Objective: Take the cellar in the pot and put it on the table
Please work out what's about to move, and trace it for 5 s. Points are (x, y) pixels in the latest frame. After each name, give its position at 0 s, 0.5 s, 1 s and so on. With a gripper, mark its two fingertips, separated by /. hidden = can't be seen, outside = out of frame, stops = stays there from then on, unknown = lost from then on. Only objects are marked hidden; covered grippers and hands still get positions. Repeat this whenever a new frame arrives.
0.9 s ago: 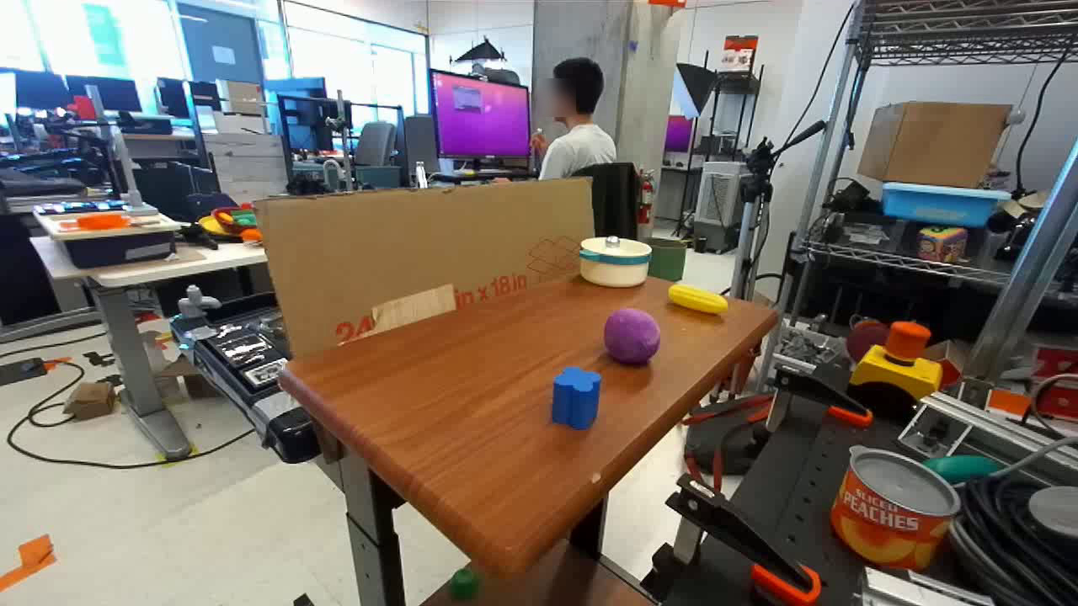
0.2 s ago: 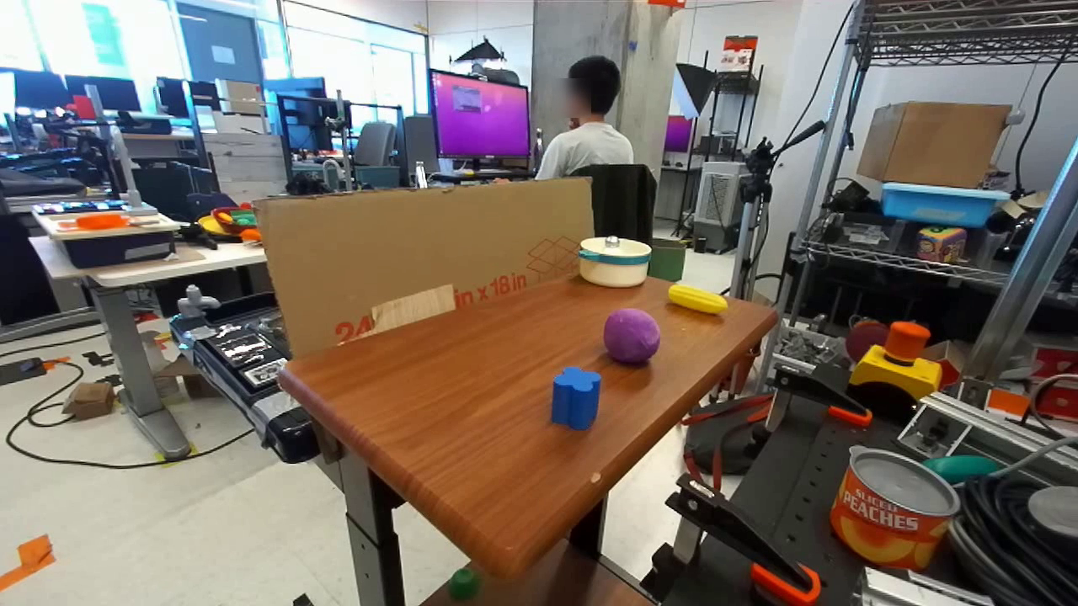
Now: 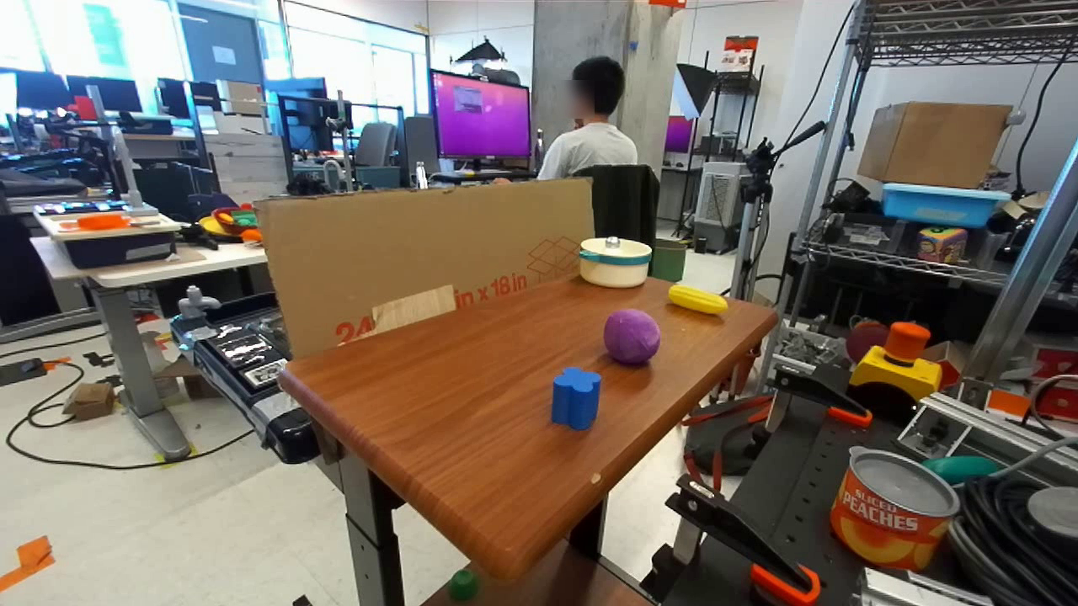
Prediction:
white salt cellar with silver cap: (611, 259) (611, 259) (611, 259) (611, 259) (611, 259) (611, 259) (611, 259) (611, 259) (611, 259) (609, 242) (570, 181)
gripper: outside outside (667, 62)/(619, 36) (665, 132)/(618, 115) (670, 178)/(622, 166) (664, 210)/(617, 202) (641, 220)/(594, 212) (631, 231)/(583, 225) (624, 245)/(594, 241) (616, 237)/(600, 236) (583, 161)/(566, 158)

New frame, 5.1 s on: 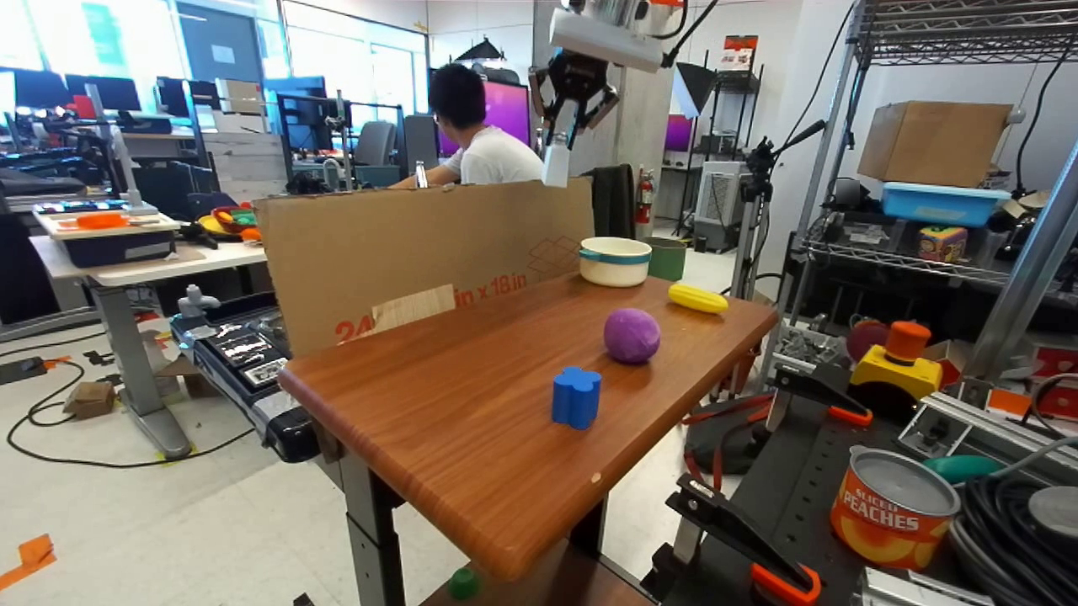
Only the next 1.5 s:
white salt cellar with silver cap: (558, 162) (575, 203) (592, 245) (608, 284)
gripper: (566, 148)/(548, 144) (556, 192)/(536, 189) (597, 243)/(578, 243) (614, 268)/(596, 268)

